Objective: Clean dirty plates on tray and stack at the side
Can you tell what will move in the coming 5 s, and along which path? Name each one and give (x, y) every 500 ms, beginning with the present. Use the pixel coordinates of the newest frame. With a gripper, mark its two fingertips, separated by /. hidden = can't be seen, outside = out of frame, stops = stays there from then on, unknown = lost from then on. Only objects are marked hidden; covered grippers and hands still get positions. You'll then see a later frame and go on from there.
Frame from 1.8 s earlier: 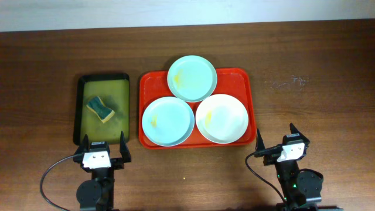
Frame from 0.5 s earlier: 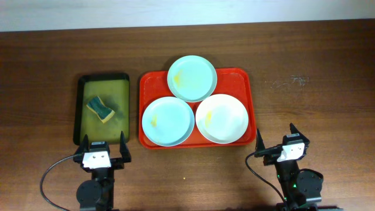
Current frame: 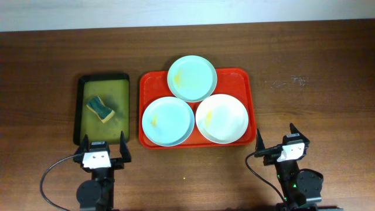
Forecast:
robot's left gripper: (88, 135)/(121, 132) (88, 135)/(121, 132) (88, 135)/(121, 132) (88, 135)/(121, 132) (88, 135)/(121, 132) (88, 135)/(121, 132) (88, 135)/(122, 132) (156, 182)/(175, 205) (156, 149)/(172, 191) (145, 92)/(163, 122) (104, 95)/(135, 97)

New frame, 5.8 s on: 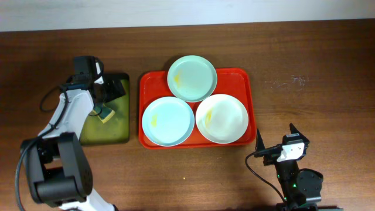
green and yellow sponge: (100, 109) (100, 109) (100, 110) (101, 114) (101, 114) (101, 114) (101, 114) (99, 114) (89, 98) (87, 90) (125, 104)
robot's left gripper: (95, 98)/(120, 88) (95, 99)/(108, 90) (98, 102)/(104, 98) (96, 108)/(110, 100) (91, 114)/(113, 101) (92, 119)/(110, 105) (92, 123)/(108, 111) (101, 116)/(101, 116) (79, 84)/(79, 84) (105, 116)/(105, 116) (119, 89)/(119, 89)

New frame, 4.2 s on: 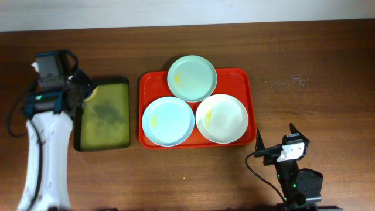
green and yellow sponge: (83, 88) (90, 91) (149, 113) (171, 122) stops
robot's left gripper: (82, 84)/(82, 84) (92, 88)/(92, 88) (162, 120)/(162, 120) (161, 119)/(175, 117) (110, 108)/(141, 99) (114, 128)/(144, 120) (117, 126)/(146, 117) (118, 124)/(147, 115) (121, 121)/(150, 111) (125, 120)/(153, 110) (125, 120)/(154, 110)
robot's right gripper: (258, 129)/(289, 123) (258, 129)/(289, 123) (258, 129)/(289, 123) (258, 129)/(289, 123) (258, 128)/(289, 122) (275, 187)/(320, 154) (236, 97)/(251, 81) (186, 99)/(204, 97) (186, 111)/(192, 110) (187, 111)/(194, 109) (189, 112)/(194, 110)

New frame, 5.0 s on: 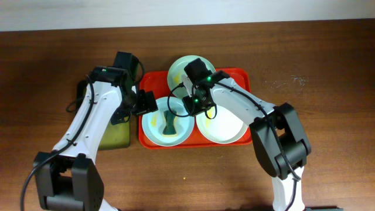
green and yellow sponge: (170, 123) (170, 123) (170, 123) (170, 123) (166, 122) (161, 117) (161, 111) (162, 111) hidden (100, 114) (99, 116)
light blue plate: (168, 121) (168, 121) (169, 121) (169, 121) (168, 121) (168, 120) (168, 120) (167, 121) (171, 115) (178, 106) (182, 107)
robot's left gripper: (125, 120)/(154, 110) (139, 117)/(153, 113) (162, 124)/(180, 122) (163, 124)/(178, 122) (169, 124)/(174, 124) (145, 116)/(145, 116) (170, 110)/(170, 110) (147, 112)/(147, 112) (129, 99)/(129, 99) (94, 112)/(94, 112) (96, 114)/(96, 114)
robot's right gripper: (189, 112)/(194, 110) (191, 114)/(191, 114) (191, 114)/(191, 113) (191, 113)/(191, 113) (191, 113)/(191, 113) (191, 113)/(191, 113) (191, 113)/(191, 113) (190, 113)/(190, 113) (193, 112)/(193, 112) (187, 78)/(187, 78) (183, 64)/(183, 64)

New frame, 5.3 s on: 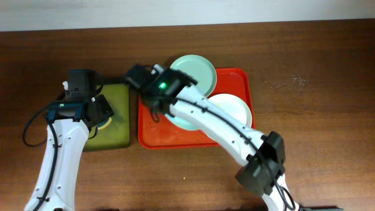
green and yellow sponge: (98, 117) (99, 116) (99, 116) (99, 116) (101, 116) (101, 116) (101, 116) (101, 116) (104, 114) (118, 109) (111, 112)
light blue plate: (185, 108) (220, 96) (254, 84) (281, 75) (279, 80) stops
pale green plate: (192, 78) (192, 78) (192, 78) (192, 78) (192, 78) (192, 78) (190, 79) (182, 87) (180, 98) (168, 109) (166, 111)
robot's left gripper: (96, 114)/(96, 114) (96, 114)/(96, 114) (97, 114)/(97, 114) (98, 115)/(98, 115) (100, 114)/(100, 114) (100, 114)/(100, 114) (100, 114)/(100, 114) (100, 114)/(100, 114) (102, 113)/(102, 113) (116, 103)/(116, 103) (106, 109)/(106, 109)
robot's right gripper: (188, 86)/(188, 86) (199, 76)/(199, 76) (290, 68)/(290, 69) (297, 83)/(307, 90) (260, 44)/(281, 51) (201, 76)/(221, 72) (209, 79)/(214, 78) (195, 86)/(209, 83) (203, 94)/(203, 94) (189, 105)/(189, 105) (188, 106)/(188, 106)

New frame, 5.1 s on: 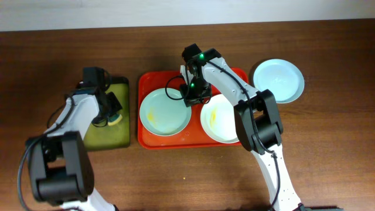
green and yellow sponge: (110, 113) (114, 110) (136, 106) (160, 112) (158, 114) (159, 112) (152, 112) (155, 114) hidden hidden hidden
pale green plate: (165, 112) (165, 112) (165, 111) (165, 111) (165, 111) (165, 111) (164, 111) (163, 111) (166, 110) (174, 104) (193, 87)
robot's left gripper: (109, 112)/(109, 112) (105, 107)/(105, 107) (147, 105)/(147, 105) (156, 110)/(170, 107) (157, 112)/(164, 110) (160, 111)/(160, 111) (145, 112)/(145, 112) (158, 108)/(158, 108) (141, 117)/(141, 117) (128, 98)/(128, 98) (95, 101)/(95, 101)
robot's right gripper: (188, 106)/(188, 106) (187, 106)/(188, 106) (187, 105)/(187, 105) (187, 105)/(187, 105) (187, 105)/(187, 105) (187, 105)/(187, 105) (187, 105)/(187, 105) (186, 105)/(186, 104) (186, 104)/(186, 104) (198, 94)/(198, 94) (199, 59)/(199, 59)

